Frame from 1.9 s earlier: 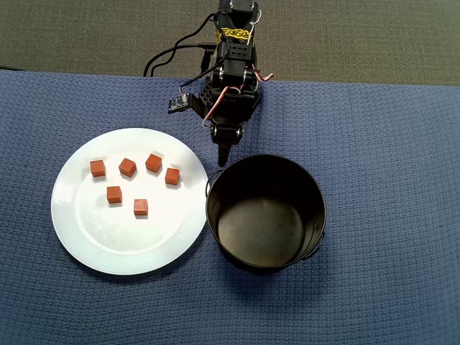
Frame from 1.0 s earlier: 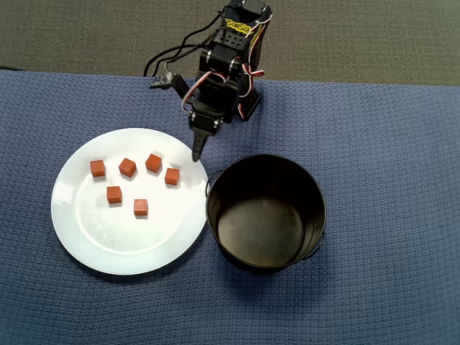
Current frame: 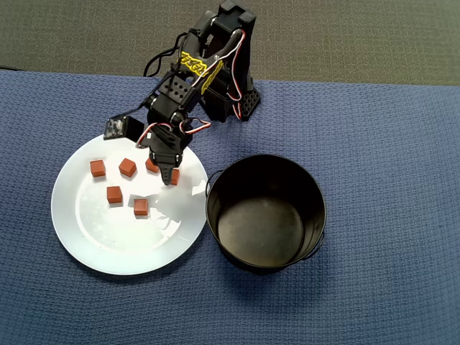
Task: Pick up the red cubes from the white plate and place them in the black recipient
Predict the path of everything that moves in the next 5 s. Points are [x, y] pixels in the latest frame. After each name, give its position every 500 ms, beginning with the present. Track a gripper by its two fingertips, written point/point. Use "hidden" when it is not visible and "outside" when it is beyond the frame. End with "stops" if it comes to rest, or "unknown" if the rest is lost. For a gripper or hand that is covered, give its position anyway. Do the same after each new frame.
red cube: [172, 176] [172, 176] [173, 174] [175, 169] [176, 165] [209, 181] [264, 210] [296, 228] stops
gripper: [171, 164]/[169, 177] [167, 168]/[166, 180] [166, 170]/[165, 178] [169, 170]/[168, 172] [168, 163]/[168, 165] [204, 172]/[203, 174] [242, 179]/[248, 200] [150, 149]/[166, 165] [143, 148]/[161, 158] [141, 158]/[157, 167] [141, 160]/[151, 166]

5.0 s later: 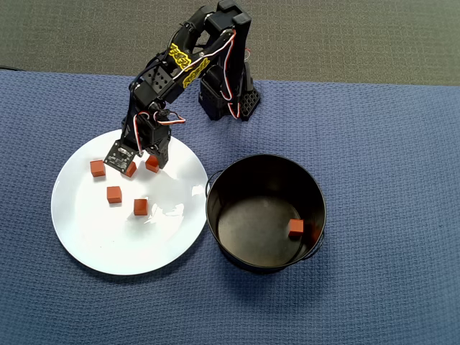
red cube: [153, 163] [148, 160] [201, 184] [254, 207] [285, 221] [285, 221] [285, 221] [285, 221] [285, 221] [279, 234] [275, 242]
red cube: [127, 167] [127, 167] [127, 167] [127, 167] [127, 167] [128, 168] [128, 167] [143, 169] [218, 188] [279, 204] [290, 208]
gripper: [141, 160]/[151, 166] [143, 161]/[145, 162] [190, 156]/[192, 158] [247, 178]/[263, 191] [147, 166]/[141, 178] [135, 161]/[125, 173] [132, 163]/[127, 172] [136, 165]/[135, 167] [220, 184]/[220, 186] [212, 184]/[217, 210] [137, 181]/[133, 201]

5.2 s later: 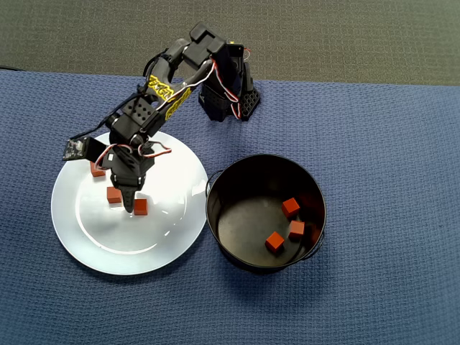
red cube: [297, 230] [297, 230] [297, 230] [297, 230] [297, 230] [296, 233] [293, 244] stops
red cube: [141, 207] [141, 207] [141, 207] [140, 206] [154, 200] [228, 194] [275, 225] stops
gripper: [136, 186]/[132, 204] [138, 199]/[134, 213] [150, 205]/[148, 219] [143, 205]/[141, 215] [142, 193]/[141, 195] [247, 186]/[248, 190] [175, 180]/[182, 202] [114, 178]/[121, 194] [106, 183]/[106, 195] [106, 188]/[105, 199] [115, 191]/[115, 200]

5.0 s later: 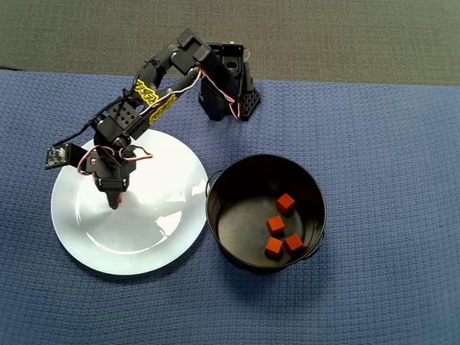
red cube: [114, 195] [112, 190] [141, 192] [216, 204] [292, 216] stops
red cube: [98, 168] [98, 168] [98, 168] [98, 168] [98, 168] [98, 168] [98, 168] [98, 168] [124, 174] [188, 191] [252, 209]
gripper: [115, 191]/[115, 200] [109, 191]/[109, 193] [184, 197]/[183, 199] [257, 188]/[269, 208] [127, 167]/[131, 188] [109, 154]/[112, 172] [101, 158]/[103, 174] [96, 162]/[97, 174] [96, 162]/[96, 164] [126, 170]/[126, 172] [239, 179]/[246, 197]

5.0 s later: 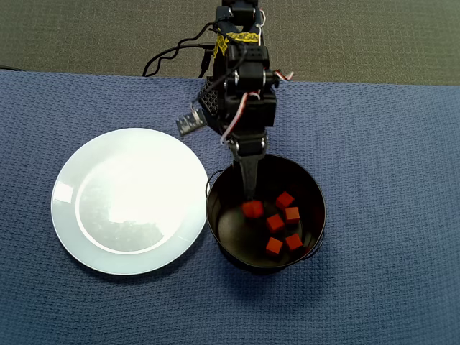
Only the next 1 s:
red cube: [252, 209] [258, 211] [264, 213]
gripper: [239, 179]/[246, 197] [202, 165]/[202, 165] [219, 161]/[219, 161]

